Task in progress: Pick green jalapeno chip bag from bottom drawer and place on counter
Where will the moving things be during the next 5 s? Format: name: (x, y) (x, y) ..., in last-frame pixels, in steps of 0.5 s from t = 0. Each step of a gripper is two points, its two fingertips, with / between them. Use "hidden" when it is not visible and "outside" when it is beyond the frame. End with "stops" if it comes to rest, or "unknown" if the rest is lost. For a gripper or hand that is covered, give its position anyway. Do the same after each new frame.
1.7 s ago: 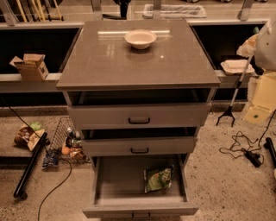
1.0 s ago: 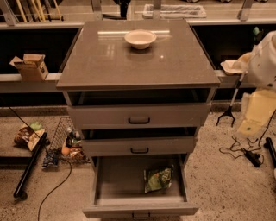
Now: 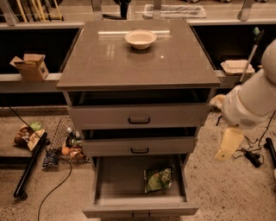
robot gripper: (218, 159)/(210, 102) (202, 175)/(194, 124) (192, 184)/(185, 136) (185, 188)/(180, 142) (178, 192)/(174, 148) (175, 192)/(174, 153) (172, 195)/(172, 161) (169, 198)/(170, 165) (166, 197)/(168, 164) (164, 195)/(166, 164) (163, 193)/(165, 163)

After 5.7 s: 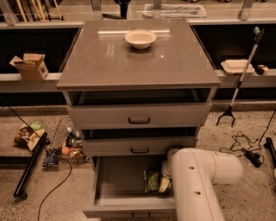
green jalapeno chip bag: (158, 179) (159, 179) (160, 180) (168, 179) (171, 179) (170, 178) (165, 172) (163, 168) (162, 166) (159, 159) (158, 144)
robot gripper: (161, 192)/(163, 163) (162, 189)/(163, 169) (163, 186)/(164, 175) (172, 186)/(173, 174) (175, 185)/(176, 174) (174, 184)/(175, 172) (170, 179)/(171, 166) (168, 174)/(169, 162) (167, 173)/(168, 160) (166, 165)/(166, 152) (166, 150)/(166, 136)

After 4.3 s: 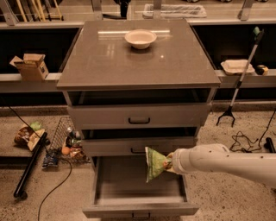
green jalapeno chip bag: (160, 164) (158, 149) (156, 137) (154, 126) (152, 117) (151, 98) (150, 74) (152, 58) (159, 47) (166, 41) (171, 41)
robot gripper: (166, 170)/(166, 158) (166, 155)/(166, 141) (166, 143)/(165, 128) (165, 132)/(164, 116) (164, 123)/(163, 106) (162, 105)/(161, 87) (161, 81)/(160, 63) (162, 65)/(161, 48) (166, 56)/(167, 42) (171, 49)/(173, 39) (174, 49)/(177, 40)

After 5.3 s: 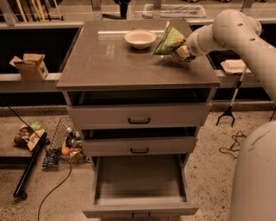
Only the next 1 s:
robot gripper: (176, 51)/(179, 42) (175, 55)/(178, 41) (169, 63)/(176, 37)

